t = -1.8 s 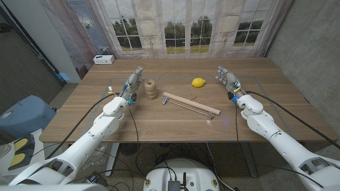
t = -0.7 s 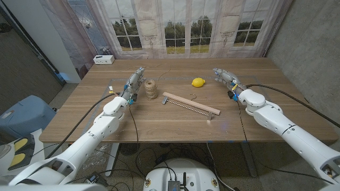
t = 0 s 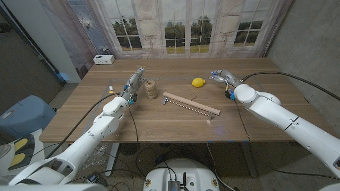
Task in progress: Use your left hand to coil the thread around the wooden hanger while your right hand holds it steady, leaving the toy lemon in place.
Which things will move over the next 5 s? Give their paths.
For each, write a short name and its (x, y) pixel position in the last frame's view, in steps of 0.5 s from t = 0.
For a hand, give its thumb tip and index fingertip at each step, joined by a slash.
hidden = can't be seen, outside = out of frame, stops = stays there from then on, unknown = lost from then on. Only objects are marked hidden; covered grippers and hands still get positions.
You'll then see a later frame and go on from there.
right hand: (209, 78)/(211, 73) (208, 79)/(212, 73) (207, 80)/(212, 73) (205, 82)/(210, 74) (203, 85)/(207, 77) (201, 89)/(205, 80) (199, 92)/(203, 83) (198, 95)/(202, 87) (197, 99)/(202, 91) (197, 103)/(202, 96) (199, 105)/(203, 99)

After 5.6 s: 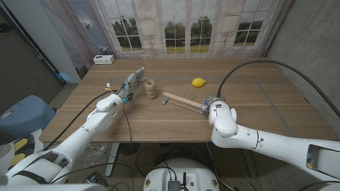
wooden clip hanger: (190, 106) (190, 106) (190, 106) (190, 105) (192, 100) (193, 95) (195, 93) stops
left hand: (147, 79)/(144, 67) (147, 79)/(144, 67) (146, 79)/(144, 67) (146, 79)/(144, 68) (150, 79)/(147, 70) (153, 79)/(149, 71) (154, 80)/(152, 73) (154, 83)/(154, 76) (153, 85)/(152, 78) (151, 86)/(150, 78) (150, 86)/(147, 79)
right hand: (202, 108)/(205, 102) (203, 108)/(205, 102) (205, 107)/(205, 101) (206, 106)/(206, 100) (210, 103)/(210, 96) (213, 100)/(213, 91) (215, 99)/(215, 90) stops

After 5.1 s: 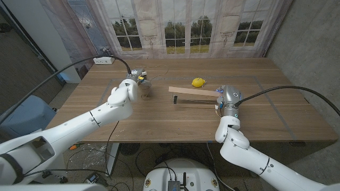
spool of twine: (144, 89) (148, 76) (151, 62) (155, 52) (162, 47) (168, 44) (174, 41) (177, 40) (177, 42) (175, 44) (178, 51)
wooden clip hanger: (197, 93) (193, 90) (190, 87) (188, 85) (188, 84) (184, 84) (179, 83) (178, 81) (179, 79) (181, 77) (185, 73)
left hand: (149, 86)/(147, 79) (155, 76)/(151, 68) (160, 66)/(156, 57) (165, 57)/(161, 47) (170, 51)/(165, 40) (175, 46)/(171, 36) (181, 43)/(177, 32) (184, 43)/(180, 32) (183, 45)/(181, 33) (182, 47)/(180, 34) (185, 54)/(182, 43)
right hand: (217, 100)/(216, 90) (214, 97)/(212, 88) (210, 94)/(208, 85) (208, 92)/(205, 83) (207, 91)/(205, 83) (204, 90)/(202, 82) (198, 88)/(196, 79) (196, 86)/(194, 78) (198, 85)/(196, 78) (201, 84)/(199, 77) (205, 81)/(204, 74)

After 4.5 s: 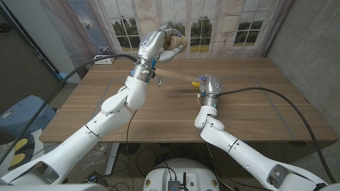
spool of twine: (175, 44) (178, 51) (179, 61) (176, 68) (170, 72) (164, 72) (159, 66) (153, 61) (151, 55) (152, 47) (156, 41)
wooden clip hanger: (181, 77) (185, 73) (190, 66) (196, 59) (203, 56) (205, 55) (197, 59) (189, 63) (180, 68) (176, 75) (175, 78)
left hand: (182, 47)/(180, 34) (185, 54)/(182, 43) (184, 63)/(181, 52) (181, 70)/(178, 59) (174, 73)/(171, 63) (167, 71)/(164, 62) (159, 68)/(158, 58) (152, 65)/(151, 53) (147, 59)/(148, 47) (147, 51)/(149, 39) (149, 47)/(154, 31)
right hand: (201, 84)/(199, 77) (205, 81)/(204, 74) (209, 76)/(209, 69) (215, 74)/(216, 65) (220, 73)/(223, 65) (222, 73)/(224, 65) (217, 73)/(218, 65) (212, 74)/(211, 65) (206, 74)/(205, 66) (202, 77)/(199, 70) (199, 80)/(196, 72)

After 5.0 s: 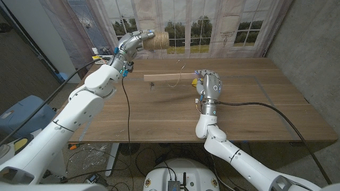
spool of twine: (156, 41) (161, 40) (167, 40) (171, 47) (170, 56) (168, 63) (163, 69) (158, 73) (151, 70) (147, 62) (151, 55)
wooden clip hanger: (175, 78) (177, 76) (180, 74) (185, 68) (191, 65) (195, 62) (198, 59) (200, 56) (197, 59) (188, 63) (182, 67)
left hand: (149, 47)/(154, 31) (155, 46)/(160, 30) (161, 45)/(167, 29) (165, 53)/(170, 37) (165, 62)/(169, 47) (165, 72)/(166, 55) (162, 79)/(161, 63) (158, 83)/(156, 67) (151, 80)/(148, 64) (147, 72)/(144, 56) (149, 65)/(149, 49)
right hand: (199, 80)/(196, 72) (200, 79)/(197, 71) (201, 77)/(199, 70) (206, 74)/(205, 67) (212, 74)/(211, 66) (216, 74)/(216, 66) (218, 72)/(219, 64) (219, 71)/(222, 63) (217, 72)/(218, 64) (209, 73)/(209, 65) (203, 74)/(202, 66)

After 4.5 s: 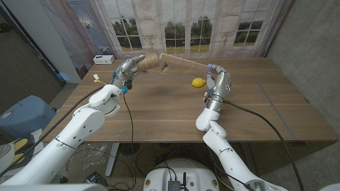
spool of twine: (147, 62) (151, 55) (155, 48) (159, 41) (166, 43) (172, 44) (174, 53) (175, 62) (173, 69) (168, 74) (164, 78)
wooden clip hanger: (188, 63) (182, 67) (175, 71) (168, 75) (170, 74) (172, 74) (178, 68) (183, 62) (188, 59) (192, 60) (195, 64)
left hand: (147, 72)/(144, 56) (149, 65)/(149, 49) (151, 57)/(153, 42) (153, 49)/(158, 35) (160, 51)/(165, 35) (166, 53)/(172, 36) (169, 60)/(173, 45) (170, 70)/(174, 54) (168, 77)/(172, 61) (163, 81)/(169, 66) (157, 83)/(167, 72)
right hand: (209, 73)/(209, 65) (203, 74)/(202, 66) (197, 75)/(195, 67) (191, 76)/(188, 68) (192, 76)/(189, 69) (193, 77)/(190, 70) (198, 74)/(196, 67) (203, 72)/(203, 64) (208, 70)/(208, 62) (211, 70)/(212, 63) (214, 73)/(215, 65)

